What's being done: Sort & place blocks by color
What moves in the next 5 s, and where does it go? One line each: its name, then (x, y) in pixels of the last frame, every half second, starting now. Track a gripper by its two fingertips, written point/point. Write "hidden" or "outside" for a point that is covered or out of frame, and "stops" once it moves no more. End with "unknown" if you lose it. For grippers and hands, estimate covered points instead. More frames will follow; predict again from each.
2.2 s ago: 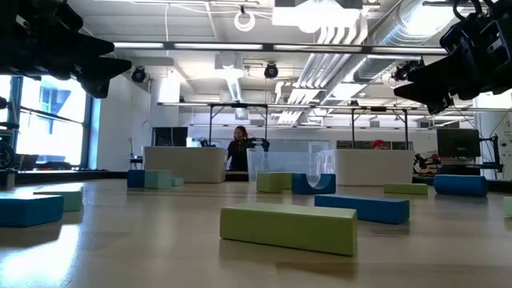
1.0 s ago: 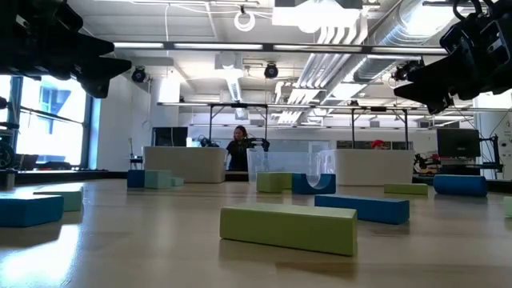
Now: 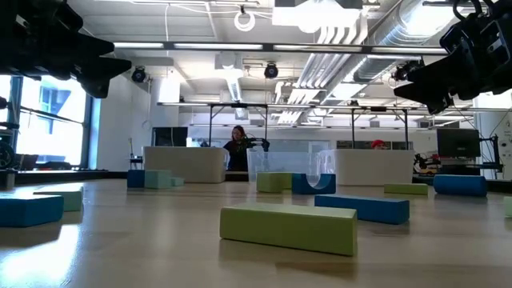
teal block: (158, 179) (158, 179) (158, 179) (158, 179) (158, 179) (158, 179) (158, 179) (158, 179) (158, 179) (158, 179) (163, 170)
robot's left gripper: (131, 64)/(115, 50) (132, 63)/(118, 49) (132, 63)/(118, 48) (133, 24)/(123, 13) (160, 36)/(155, 34) (179, 73)/(171, 71) (178, 116)/(166, 116) (173, 149)/(160, 150) (168, 168)/(153, 170) (166, 185)/(152, 187) (170, 175)/(163, 176)

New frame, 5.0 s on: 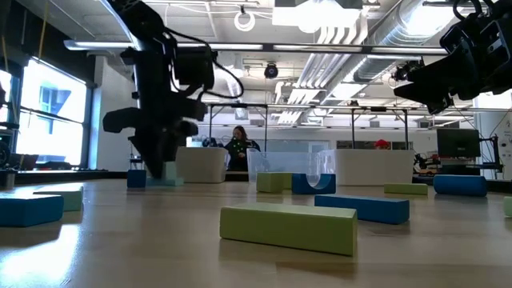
teal block: (163, 170) (198, 114) (196, 111) hidden hidden hidden hidden hidden hidden hidden hidden
robot's left gripper: (170, 175)/(163, 176) (206, 114)/(204, 117) (196, 112)/(198, 115) (189, 135)/(191, 138) (191, 143)/(192, 144) (187, 160)/(188, 161) (186, 159)/(188, 161) (190, 150)/(192, 154) (204, 131)/(206, 133) (212, 130)/(213, 129) (214, 130)/(212, 129)
robot's right gripper: (406, 79)/(395, 91) (406, 79)/(395, 91) (403, 80)/(393, 92) (403, 80)/(393, 92) (402, 78)/(394, 94) (395, 79)/(391, 95) (392, 62)/(389, 80) (386, 38)/(384, 54) (357, 53)/(358, 61) (333, 85)/(332, 90) (320, 131)/(314, 132)

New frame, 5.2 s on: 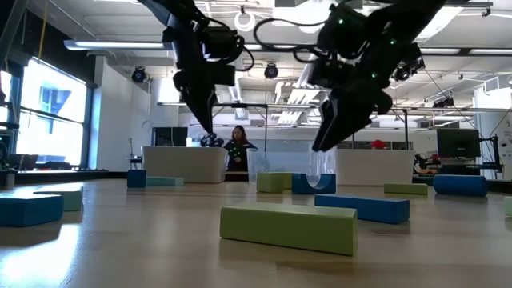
blue arch block: (314, 184) (313, 184) (312, 184) (315, 166) (304, 119) (297, 102) (286, 139) (285, 151) (287, 168) (289, 175) (289, 175)
robot's left gripper: (210, 132)/(207, 130) (207, 132)/(206, 130) (207, 132)/(206, 130) (205, 132)/(204, 130) (211, 130)/(208, 128) (214, 129)/(210, 126) (216, 128)/(212, 125) (216, 128)/(212, 125) (209, 129)/(204, 126) (190, 125)/(181, 116) (195, 119)/(184, 110)
robot's right gripper: (321, 151)/(314, 151) (328, 184)/(319, 181) (328, 192)/(323, 191) (333, 176)/(330, 175) (309, 126)/(312, 125) (297, 109)/(302, 109) (287, 145)/(293, 145) (288, 158)/(294, 157) (291, 162)/(300, 161) (289, 147)/(299, 146) (299, 125)/(308, 126)

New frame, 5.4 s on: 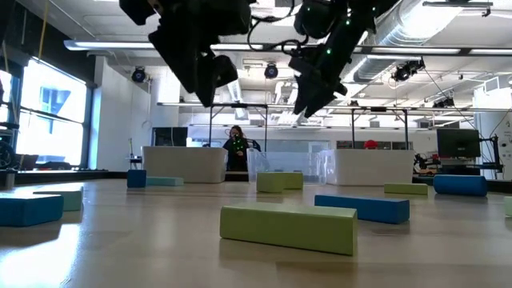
green cube block: (270, 182) (270, 182) (270, 182) (270, 182) (269, 182) (268, 182) (267, 182) (268, 171) (269, 113) (271, 56) (273, 10)
robot's left gripper: (210, 108)/(196, 97) (262, 98)/(261, 89) (271, 131)/(280, 124) (267, 157)/(279, 156) (267, 168)/(279, 169) (265, 171)/(277, 173) (262, 190)/(273, 194) (267, 189)/(270, 190) (275, 121)/(277, 118) (274, 38)/(273, 29) (284, 10)/outside
robot's right gripper: (296, 113)/(305, 115) (303, 81)/(312, 85) (309, 71)/(318, 75) (310, 73)/(319, 76) (310, 73)/(319, 76) (310, 73)/(319, 76) (310, 73)/(319, 76) (313, 75)/(321, 80) (323, 76)/(327, 80) (305, 48)/(303, 50) (288, 24)/(289, 20)

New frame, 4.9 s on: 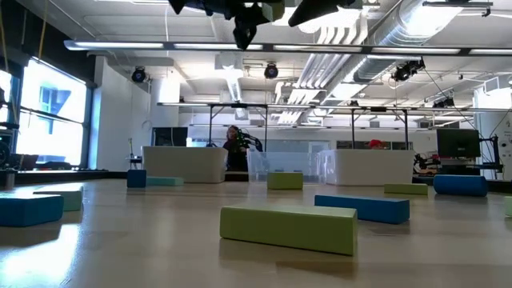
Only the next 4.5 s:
green cube block: (273, 10) hidden hidden hidden hidden hidden hidden (313, 34) (328, 75) (344, 117)
robot's left gripper: (282, 14)/(281, 3) (284, 4)/outside outside outside outside outside (282, 8)/outside (257, 62)/(260, 50) (237, 84)/(241, 79) (231, 89)/(233, 83)
robot's right gripper: (289, 25)/(289, 23) (282, 10)/(286, 5) outside outside outside outside (292, 4)/outside (310, 41)/(316, 37) (328, 81)/(334, 79) (342, 123)/(348, 122)

